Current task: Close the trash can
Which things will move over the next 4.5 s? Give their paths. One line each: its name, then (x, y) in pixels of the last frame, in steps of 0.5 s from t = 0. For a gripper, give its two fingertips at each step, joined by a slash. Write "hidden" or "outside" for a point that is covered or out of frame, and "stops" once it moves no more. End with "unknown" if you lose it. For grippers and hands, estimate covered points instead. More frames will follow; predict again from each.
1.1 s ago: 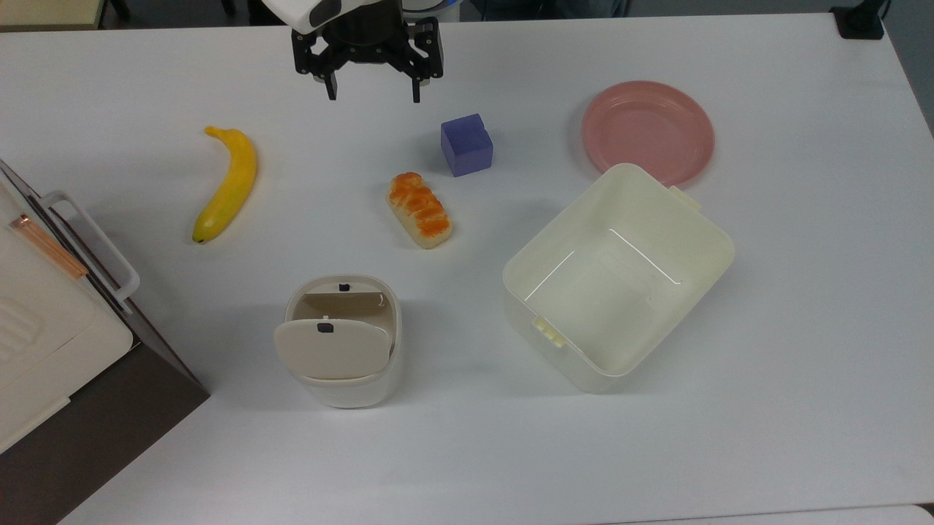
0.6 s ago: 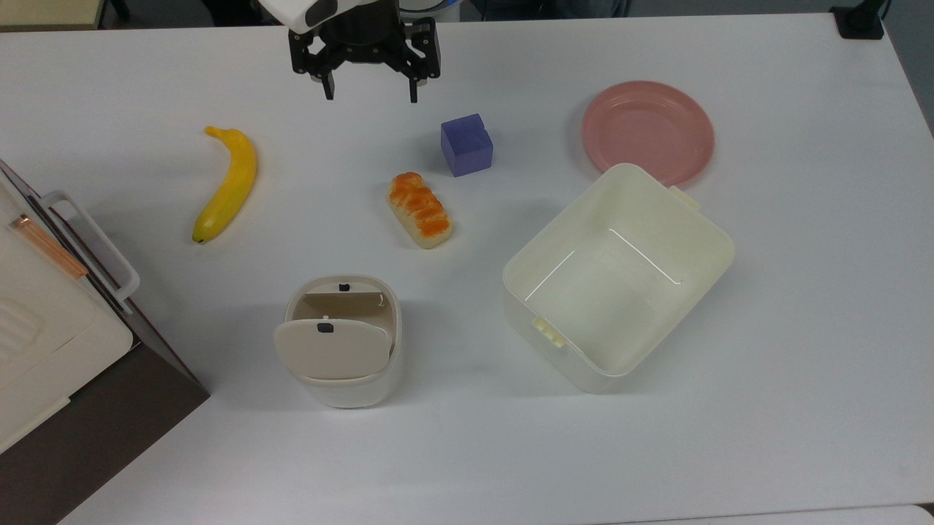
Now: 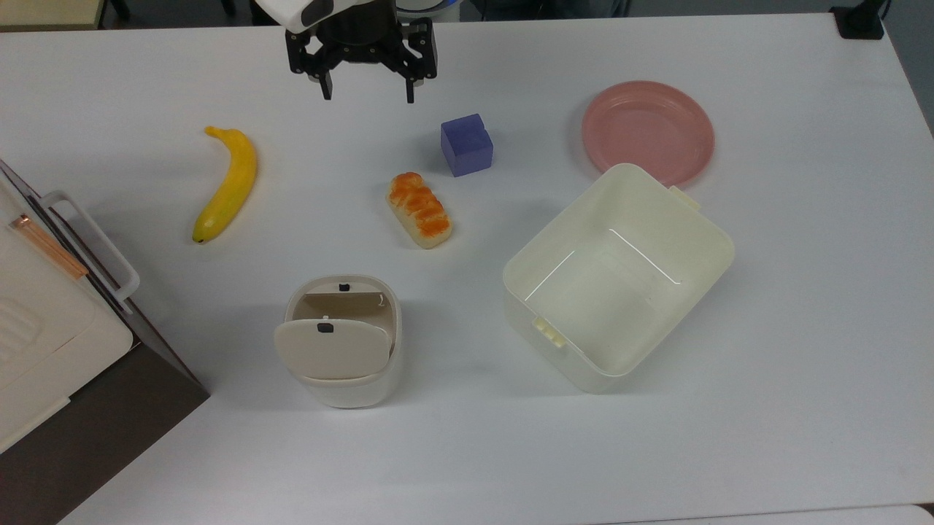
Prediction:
gripper: (334, 95)/(409, 98) (359, 103)/(386, 104) (357, 172)/(365, 172) (295, 290)/(304, 291) (293, 355)/(302, 357) (305, 313)/(313, 313) (328, 287)/(335, 287) (332, 294)/(339, 294) (313, 282)/(352, 283) (311, 191)/(389, 189)

